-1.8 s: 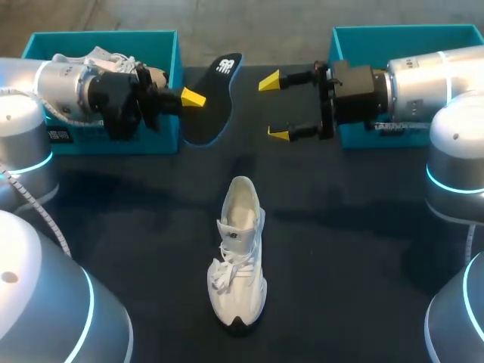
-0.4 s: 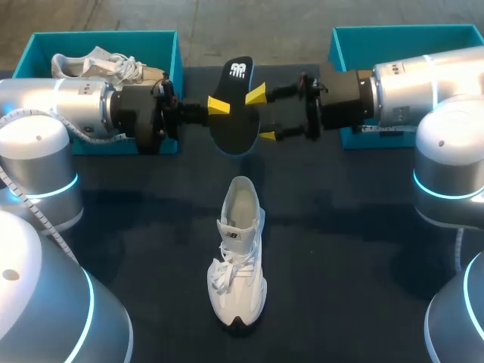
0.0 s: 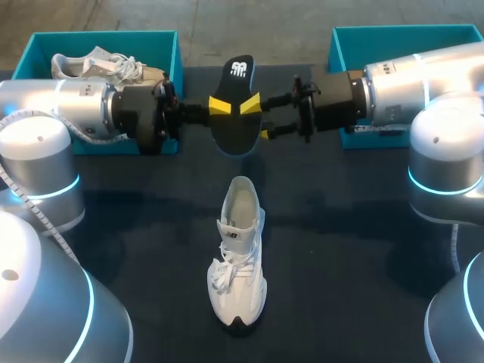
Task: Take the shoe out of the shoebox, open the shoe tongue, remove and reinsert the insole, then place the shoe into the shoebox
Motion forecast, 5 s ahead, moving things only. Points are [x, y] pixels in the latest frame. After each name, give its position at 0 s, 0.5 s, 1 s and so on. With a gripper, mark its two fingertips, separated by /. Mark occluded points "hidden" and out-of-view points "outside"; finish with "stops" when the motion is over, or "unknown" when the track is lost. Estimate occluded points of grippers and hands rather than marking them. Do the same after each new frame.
black insole: [236, 107] [238, 108] [238, 110] [239, 111] [239, 112] [240, 114] [243, 115] [246, 116] [253, 115] [266, 111] [267, 113]
robot's left gripper: [230, 110]/[230, 112] [232, 111]/[233, 113] [233, 112]/[233, 114] [233, 114]/[233, 116] [233, 115]/[233, 117] [232, 112]/[233, 121] [206, 108]/[202, 139] [198, 106]/[190, 137] [195, 119]/[177, 154] [181, 134]/[159, 174] [184, 138]/[160, 177]
robot's right gripper: [241, 112]/[246, 128] [238, 115]/[242, 128] [240, 120]/[243, 128] [239, 120]/[242, 127] [240, 121]/[242, 126] [241, 122]/[242, 124] [246, 124]/[247, 125] [248, 125]/[249, 126] [256, 129]/[256, 130] [269, 128]/[269, 129] [270, 128]/[271, 128]

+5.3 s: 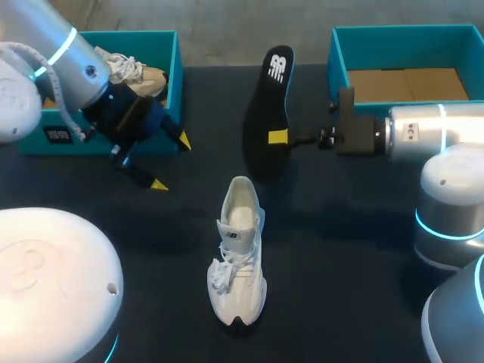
black insole: [268, 116] [263, 120] [257, 125] [248, 131] [244, 133] [244, 135] [245, 137] [246, 140] [244, 141] [241, 144] [236, 153]
robot's left gripper: [185, 150]/[165, 186] [191, 164]/[173, 197] [189, 177]/[175, 207] [200, 190]/[187, 219] [202, 188]/[190, 216] [205, 195]/[194, 225] stops
robot's right gripper: [270, 138]/[270, 139] [262, 139]/[262, 139] [258, 147]/[259, 147] [248, 153]/[248, 153] [246, 157]/[246, 157] [244, 161]/[244, 160] [245, 162]/[245, 162] [245, 164]/[246, 164] [246, 165]/[246, 165] [240, 167]/[241, 167] [234, 175]/[234, 175]

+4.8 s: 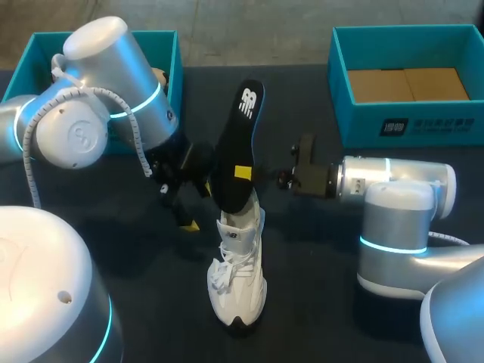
black insole: [237, 148] [236, 160] [237, 165] [234, 159] [235, 154] [237, 150] [236, 152] [235, 154] [236, 157] [237, 163] [239, 170]
robot's right gripper: [236, 171]/[236, 171] [232, 181]/[233, 180] [232, 187]/[232, 187] [229, 184]/[229, 184] [234, 170]/[235, 170] [238, 172]/[238, 172] [238, 174]/[238, 174] [238, 178]/[238, 177] [239, 181]/[239, 181] [239, 186]/[239, 185] [240, 192]/[241, 191]

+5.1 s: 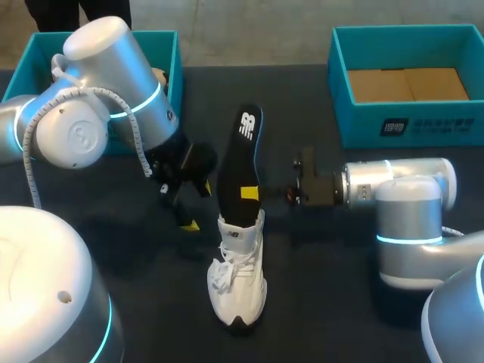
black insole: [240, 172] [240, 179] [241, 186] [240, 189] [241, 189] [241, 188] [240, 186] [239, 186] [238, 184] stops
robot's right gripper: [241, 193]/[242, 193] [241, 200]/[241, 200] [242, 208]/[242, 208] [240, 211]/[241, 211] [241, 210]/[242, 210] [242, 209]/[243, 209] [242, 205]/[243, 203] [239, 196]/[240, 194] [237, 190]/[238, 189] [232, 191]/[233, 190] [232, 191]/[232, 190]

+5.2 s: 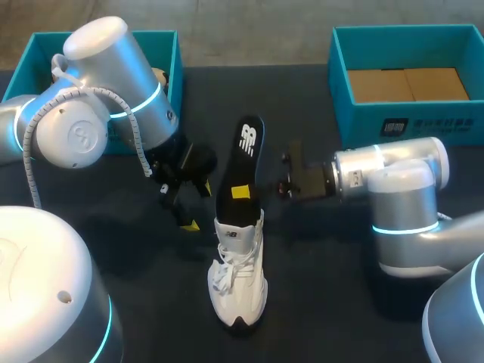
black insole: [240, 183] [239, 197] [237, 204] [239, 200] [238, 207] [242, 205] [243, 204] [243, 203] [240, 206] [237, 213] [235, 218]
robot's right gripper: [233, 193]/[233, 193] [232, 210]/[232, 209] [230, 217]/[230, 216] [232, 213]/[232, 212] [232, 221]/[232, 220] [228, 215]/[232, 212] [231, 204]/[235, 200] [237, 196]/[240, 194] [235, 200]/[235, 200] [231, 210]/[232, 209] [229, 217]/[230, 217]

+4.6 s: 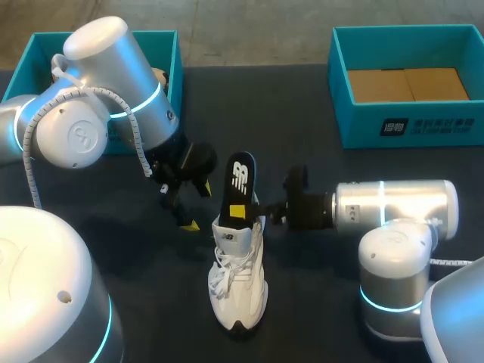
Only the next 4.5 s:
black insole: [237, 214] [235, 219] [239, 216] [242, 215] [241, 217] [242, 218] [242, 220] [243, 222] stops
robot's right gripper: [231, 211]/[231, 211] [228, 218]/[229, 218] [226, 214]/[230, 212] [231, 209]/[235, 207] [233, 206]/[233, 206] [233, 216]/[233, 216] [228, 213]/[231, 212] [230, 203]/[236, 200] [236, 198]/[240, 197] [238, 204]/[238, 204]

